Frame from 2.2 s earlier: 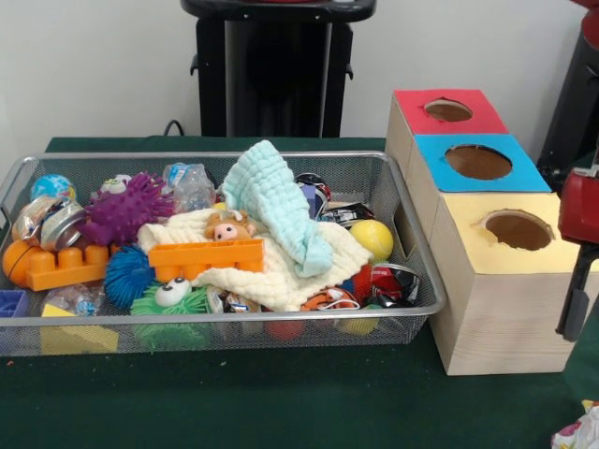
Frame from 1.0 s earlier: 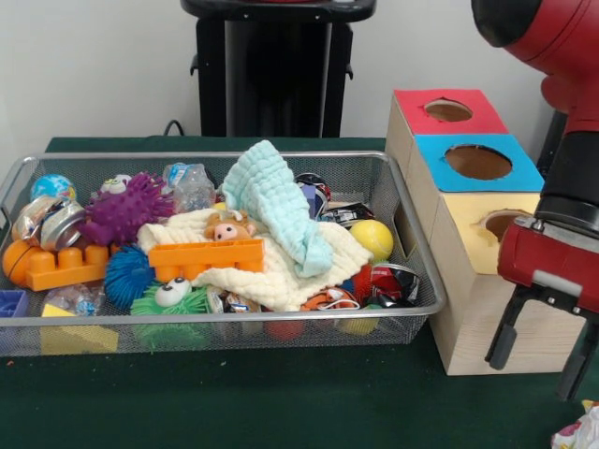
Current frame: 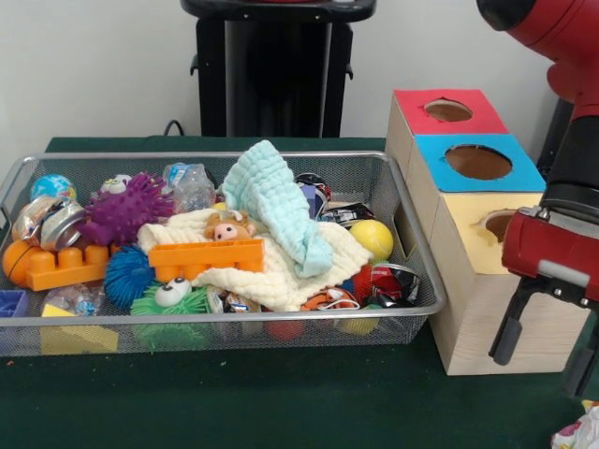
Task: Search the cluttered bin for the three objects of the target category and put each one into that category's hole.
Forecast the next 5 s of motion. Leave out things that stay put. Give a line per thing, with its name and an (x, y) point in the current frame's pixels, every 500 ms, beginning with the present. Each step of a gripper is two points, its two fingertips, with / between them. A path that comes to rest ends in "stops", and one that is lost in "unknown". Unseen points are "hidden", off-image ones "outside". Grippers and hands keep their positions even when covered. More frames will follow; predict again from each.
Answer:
gripper: (556, 383)/(502, 359) (561, 382)/(506, 358) (557, 367)/(500, 341) (550, 354)/(493, 325) (550, 380)/(494, 350) (548, 414)/(493, 382) (558, 431)/(501, 396) (578, 434)/(521, 397) outside/(566, 415) outside/(574, 439) outside/(560, 439)

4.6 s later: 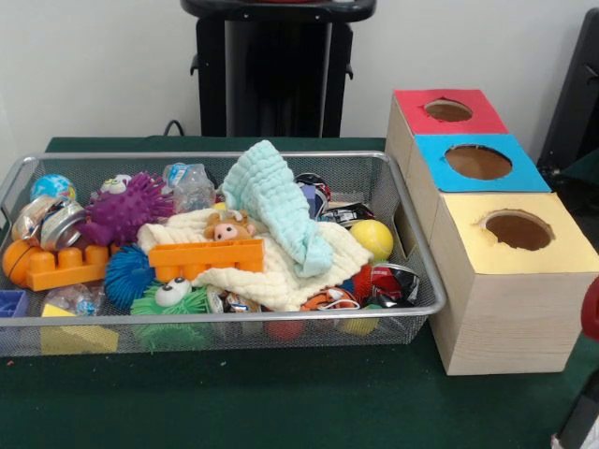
gripper: outside/(571, 443) outside/(558, 435) outside/(561, 413) outside/(577, 418) outside/(577, 420) outside/(591, 415) outside outside/(587, 393) outside/(573, 393) outside/(574, 394) outside/(577, 402)

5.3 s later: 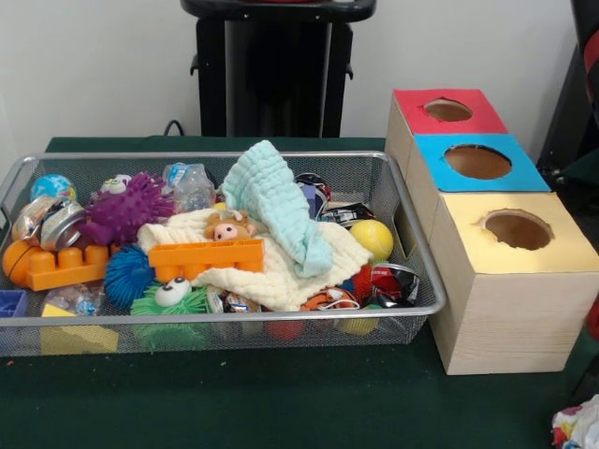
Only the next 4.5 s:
crumpled colorful patterned paper: (583, 428) (584, 426) (583, 422) (580, 420) (582, 410) (586, 372) (575, 302) (558, 212) (553, 160) (542, 152)
gripper: outside/(580, 402) outside/(581, 398) outside/(581, 390) outside/(596, 400) outside outside (590, 247)/(590, 247) (558, 153)/(558, 153) (563, 98)/(563, 98) (548, 95)/(548, 95)

